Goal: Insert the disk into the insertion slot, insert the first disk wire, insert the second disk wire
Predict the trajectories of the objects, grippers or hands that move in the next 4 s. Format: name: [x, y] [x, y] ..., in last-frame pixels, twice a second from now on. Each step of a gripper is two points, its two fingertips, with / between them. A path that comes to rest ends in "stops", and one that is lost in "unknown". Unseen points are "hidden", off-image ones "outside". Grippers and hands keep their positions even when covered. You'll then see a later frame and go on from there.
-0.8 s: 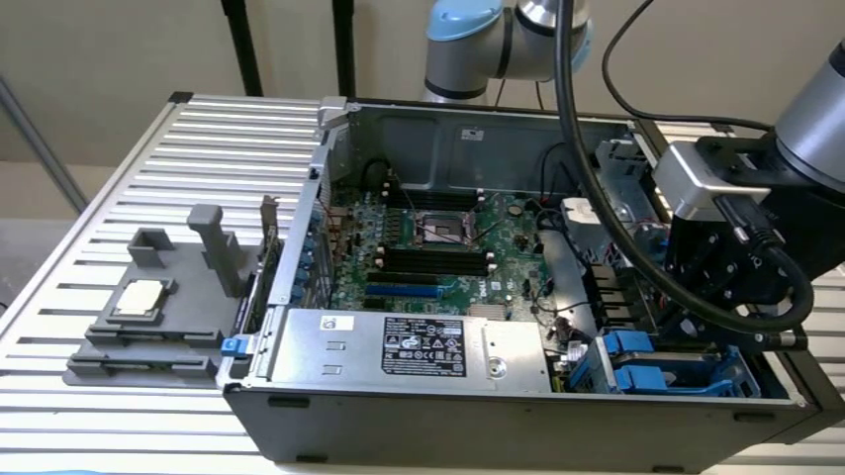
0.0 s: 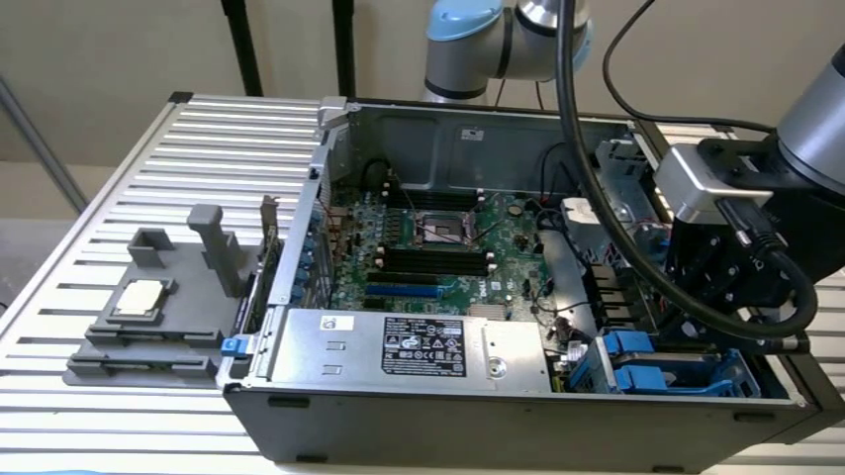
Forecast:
gripper: [668, 326]/[671, 333] [667, 328]/[671, 334] [666, 331]/[669, 338] [664, 334]/[667, 341] [668, 325]/[674, 337] [662, 315]/[669, 332] [651, 320]/[652, 323] stops

